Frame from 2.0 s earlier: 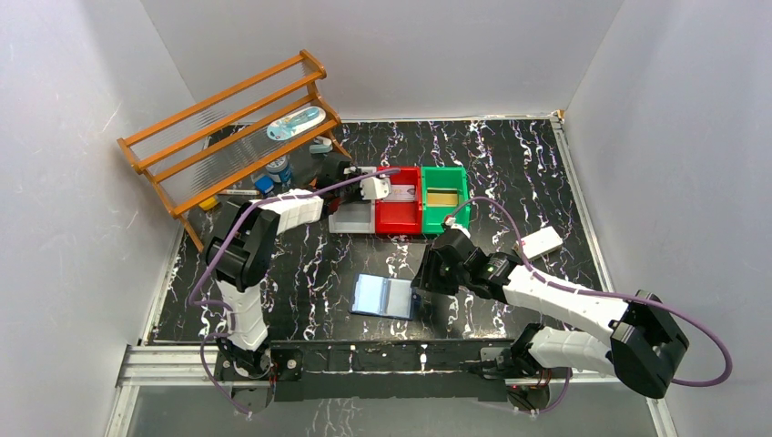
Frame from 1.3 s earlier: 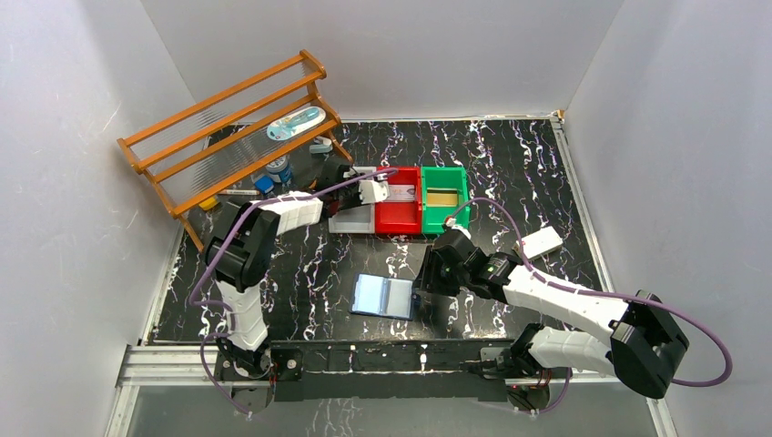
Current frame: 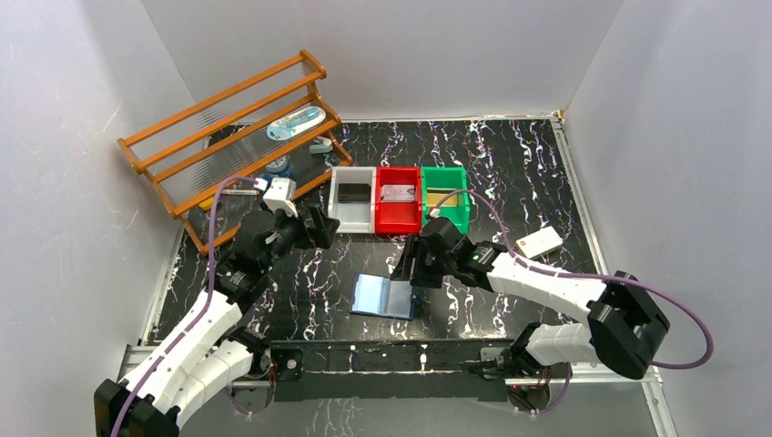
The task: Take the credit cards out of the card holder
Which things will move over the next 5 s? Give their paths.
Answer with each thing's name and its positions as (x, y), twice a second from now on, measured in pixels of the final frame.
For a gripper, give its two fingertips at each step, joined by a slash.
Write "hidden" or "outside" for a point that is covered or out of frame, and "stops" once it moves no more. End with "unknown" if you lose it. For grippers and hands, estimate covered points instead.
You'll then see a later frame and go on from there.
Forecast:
robot's left gripper: (305, 215)/(338, 219) (303, 252)/(335, 246) (332, 263)/(357, 261) (344, 279)/(363, 277) (349, 297)/(366, 297) (351, 300)/(362, 301) stops
robot's right gripper: (392, 277)/(410, 282) (377, 282)/(397, 286) (381, 292)/(402, 295) (388, 297)/(408, 300) (388, 297)/(408, 300) (388, 297)/(408, 300) (388, 297)/(408, 300) (390, 297)/(411, 300) (387, 298)/(407, 301) (388, 298)/(409, 301) (392, 297)/(414, 300)

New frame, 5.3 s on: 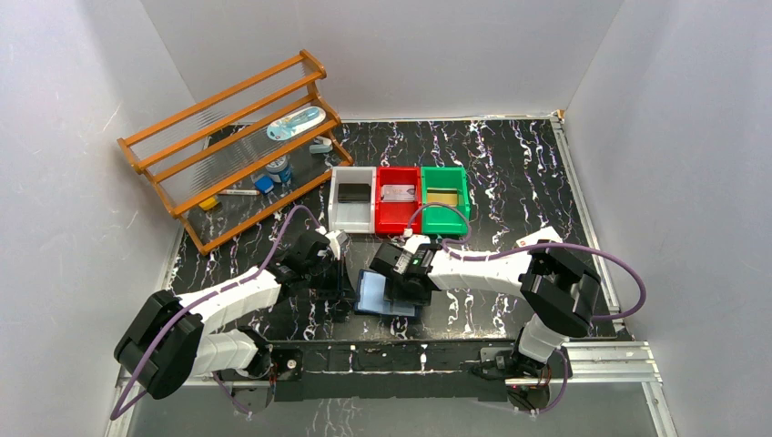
robot's right gripper: (393, 299)/(415, 302) (392, 298)/(411, 300) (376, 292)/(397, 294) (349, 294)/(369, 294) (383, 291)/(406, 293) (389, 298)/(412, 300) (389, 300)/(412, 303) (386, 300)/(408, 304) (382, 294)/(403, 299) (387, 298)/(410, 303) (390, 300)/(413, 304)

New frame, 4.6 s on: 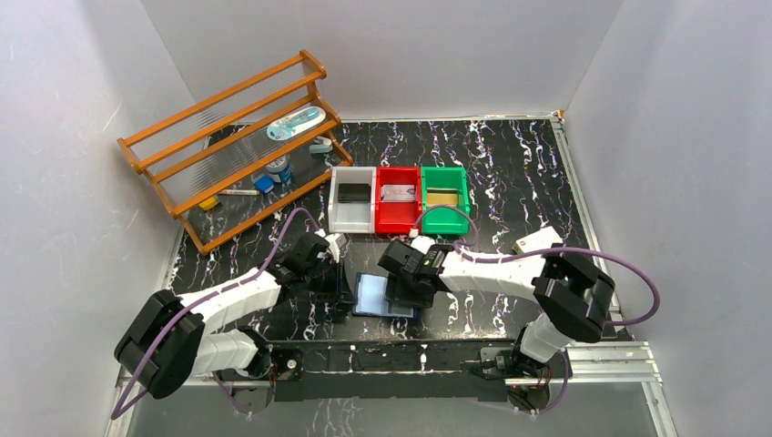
robot's left gripper: (354, 300)/(355, 300) (353, 300)/(355, 300) (352, 301)/(354, 301) (348, 303)/(350, 303) (352, 303)/(354, 303) (350, 300)/(351, 300) (340, 293)/(348, 293) (342, 283)/(354, 282) (353, 287)/(361, 286) (357, 289)/(362, 289) (358, 291)/(361, 291)
robot's right gripper: (391, 300)/(413, 304) (387, 301)/(410, 305) (385, 298)/(406, 306) (378, 297)/(399, 304) (372, 288)/(391, 294) (351, 290)/(372, 294) (369, 273)/(392, 279) (374, 273)/(387, 277) (371, 286)/(379, 289) stops

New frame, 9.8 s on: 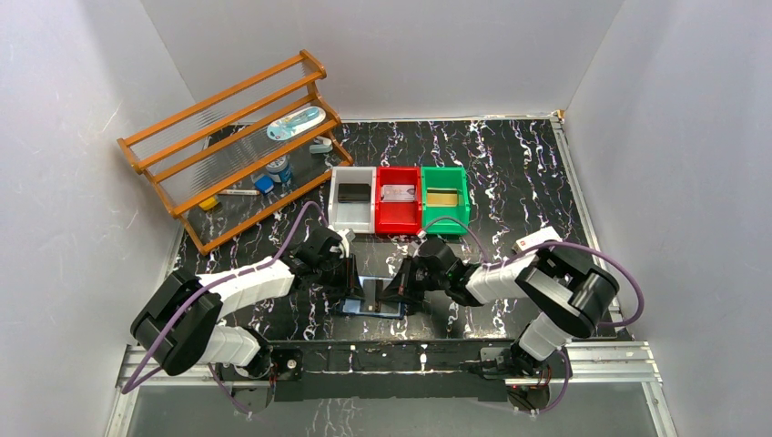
black credit card: (372, 296) (378, 295) (384, 294) (390, 289) (386, 286) (378, 274) (375, 270) (376, 272) (373, 268) (358, 254) hidden
robot's left gripper: (359, 296)/(364, 296) (359, 296)/(363, 296) (359, 296)/(363, 296) (352, 296)/(359, 296) (340, 284)/(364, 283) (349, 273)/(366, 267) (367, 274)/(374, 270) (373, 271)/(374, 270) (373, 271)/(373, 271) (368, 262)/(368, 262) (346, 245)/(348, 245)
robot's right gripper: (381, 296)/(381, 296) (380, 296)/(383, 298) (379, 296)/(379, 296) (390, 293)/(390, 293) (396, 289)/(396, 289) (388, 282)/(388, 282) (382, 274)/(382, 274) (381, 273)/(381, 273) (383, 274)/(384, 275) (384, 272)/(393, 278) (391, 271)/(406, 280)

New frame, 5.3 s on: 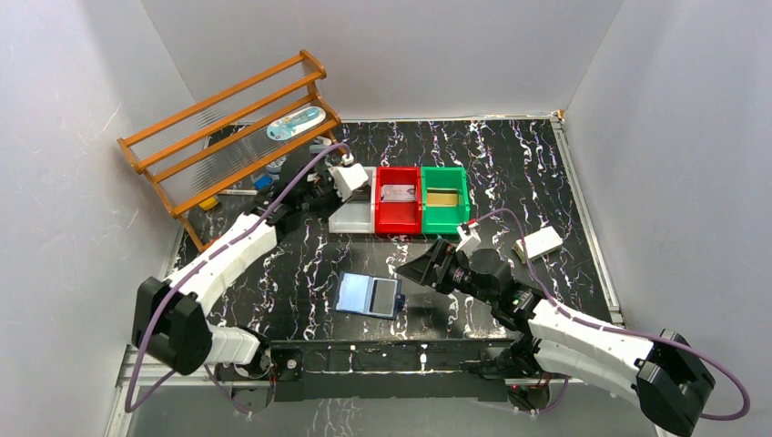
robot's left gripper: (344, 199)/(345, 200) (350, 186)/(350, 188) (351, 187)/(351, 188) (352, 184)/(352, 186) (351, 189)/(352, 195) (347, 180)/(353, 197) (322, 175)/(351, 198) (307, 235)/(340, 241) (288, 248)/(324, 247) stops
robot's right gripper: (398, 268)/(415, 275) (403, 267)/(421, 275) (404, 268)/(423, 276) (405, 269)/(424, 277) (407, 270)/(426, 278) (407, 269)/(426, 278) (403, 266)/(422, 275) (393, 265)/(412, 276) (363, 270)/(385, 274) (369, 287)/(390, 290) (373, 296)/(393, 297)

